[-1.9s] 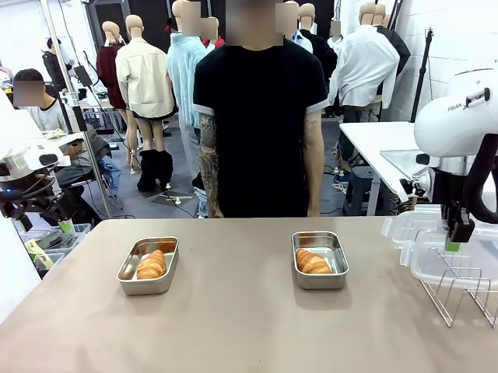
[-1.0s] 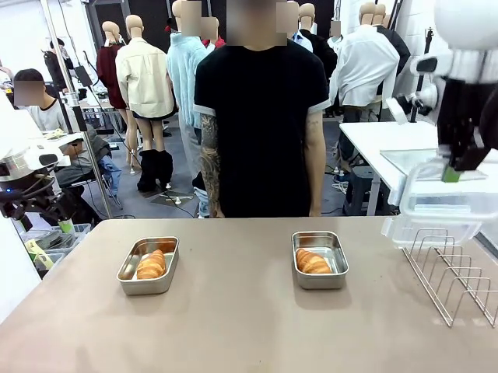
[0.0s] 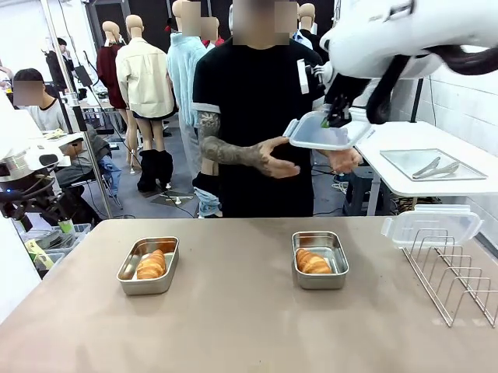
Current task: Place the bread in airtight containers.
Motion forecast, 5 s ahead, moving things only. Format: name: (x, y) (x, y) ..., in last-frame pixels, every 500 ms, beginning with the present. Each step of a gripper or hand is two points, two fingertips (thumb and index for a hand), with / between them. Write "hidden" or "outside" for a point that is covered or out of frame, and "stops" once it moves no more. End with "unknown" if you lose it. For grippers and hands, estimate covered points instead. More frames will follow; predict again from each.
clear plastic lid: (328, 130) (324, 130) (324, 136) (307, 143) (265, 151) (237, 170) (233, 176) (254, 181) (286, 188) (303, 226) (318, 249)
hand on the left: (288, 139)/(299, 167) (290, 134)/(307, 136) (291, 138)/(307, 143) (276, 144)/(289, 157) (244, 150)/(253, 164) (223, 167)/(227, 174) (219, 175)/(219, 183) (239, 179)/(235, 188) (268, 186)/(258, 194) (283, 221)/(268, 232) (298, 244)/(283, 258)
hand on the right: (358, 151)/(349, 152) (355, 140)/(342, 139) (355, 144)/(342, 145) (335, 138)/(325, 142) (290, 140)/(289, 153) (260, 162)/(264, 179) (253, 166)/(257, 180) (272, 173)/(281, 184) (300, 183)/(318, 189) (321, 221)/(341, 219) (335, 244)/(353, 245)
robot's right gripper: (323, 126)/(323, 128) (318, 126)/(318, 127) (323, 127)/(324, 133) (372, 129)/(381, 140) (408, 151)/(421, 161) (422, 164)/(435, 173) stops

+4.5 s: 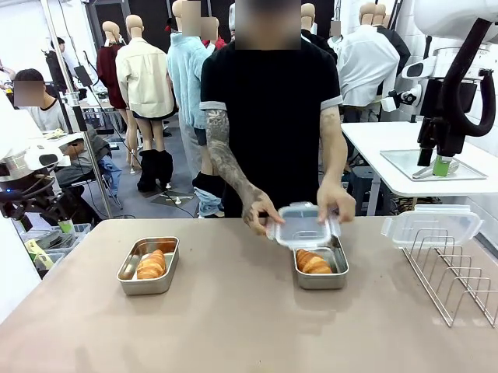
clear plastic lid: (303, 226) (318, 249) stops
hand on the left: (283, 221)/(268, 232) (298, 244)/(283, 258) (299, 248)/(289, 265) (299, 245)/(292, 265) (301, 238)/(290, 263) (303, 231)/(288, 260) (272, 227)/(259, 250) (233, 223)/(224, 239) (209, 221)/(202, 232) outside outside
hand on the right: (321, 221)/(341, 219) (335, 244)/(353, 245) (336, 247)/(350, 249) (331, 242)/(343, 246) (322, 234)/(336, 239) (313, 226)/(329, 233) outside outside outside outside outside
robot's right gripper: (423, 167)/(437, 175) (423, 167)/(437, 175) (423, 167)/(437, 175) (423, 167)/(437, 175) (423, 167)/(437, 175) (423, 167)/(437, 175) (423, 167)/(437, 175) (423, 167)/(437, 175) (423, 167)/(437, 175) (420, 175)/(431, 185) (418, 193)/(427, 208)

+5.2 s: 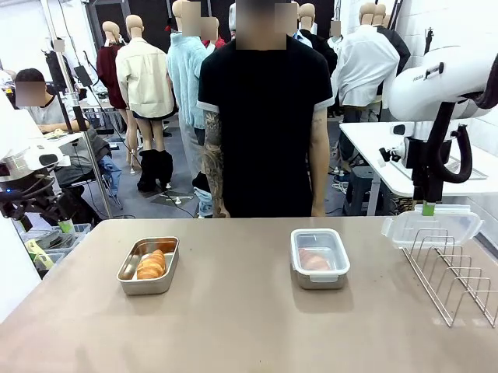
clear plastic lid: (433, 228) (433, 227) (433, 226) (434, 226) (435, 225) (435, 225) (432, 210) (424, 173) (377, 153) (338, 147) (329, 148)
hand on the left: outside outside outside outside outside outside outside outside (269, 175)/(274, 194) (290, 164)/(302, 173) (304, 159)/(319, 166)
hand on the right: outside outside outside outside outside outside outside outside (343, 178)/(339, 197) (346, 162)/(339, 170) (345, 152)/(336, 154)
robot's right gripper: (418, 200)/(426, 214) (411, 204)/(415, 220) (408, 213)/(413, 228) (409, 218)/(411, 225) (410, 220)/(411, 221) (410, 220)/(410, 221) (410, 219)/(410, 220) (411, 179)/(411, 180) (359, 146)/(360, 148) (320, 151)/(321, 152) (320, 144)/(321, 145)

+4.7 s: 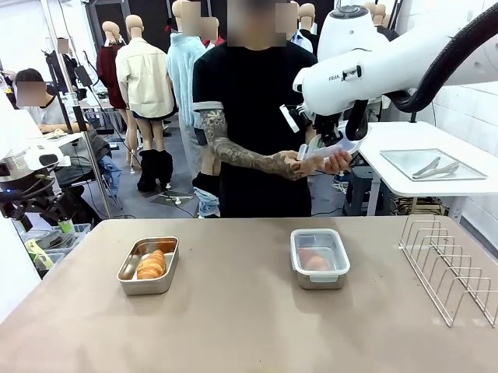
clear plastic lid: (331, 145) (328, 150) (325, 154) (310, 159) (277, 165) (245, 171) (220, 180) (189, 210) (150, 251) (148, 258) (147, 259)
hand on the left: (304, 156)/(321, 159) (303, 162)/(318, 171) (302, 167)/(315, 183) (290, 170)/(301, 188) (261, 171)/(270, 185) (232, 172)/(240, 181) (210, 178)/(207, 187) (177, 205)/(164, 212) (135, 243)/(116, 248) (133, 250)/(113, 259) (132, 251)/(121, 259)
hand on the right: (347, 152)/(339, 153) (344, 152)/(334, 155) (340, 153)/(330, 157) (326, 155)/(316, 161) (296, 159)/(288, 167) (266, 163)/(261, 174) (238, 174)/(242, 185) (206, 203)/(219, 212) (169, 242)/(188, 248) (165, 251)/(183, 261) (167, 253)/(177, 269)
robot's right gripper: (319, 146)/(320, 148) (320, 144)/(321, 145) (342, 140)/(347, 149) (399, 156)/(411, 168) (426, 182)/(441, 197) (431, 184)/(449, 199) stops

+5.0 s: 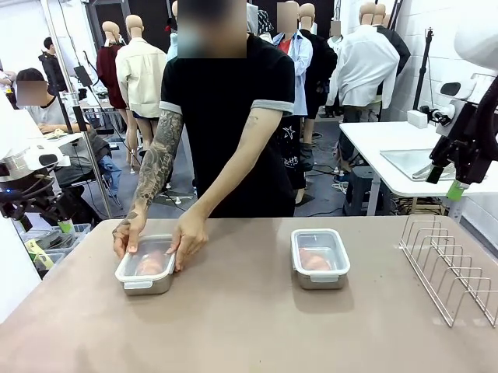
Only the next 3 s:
hand on the left: (132, 251)/(121, 259) (151, 235)/(128, 247) (154, 233)/(146, 241) (164, 230)/(151, 228) outside outside outside
hand on the right: (167, 253)/(177, 269) (161, 248)/(167, 277) (144, 266)/(148, 285) (168, 246)/(181, 260) outside outside outside

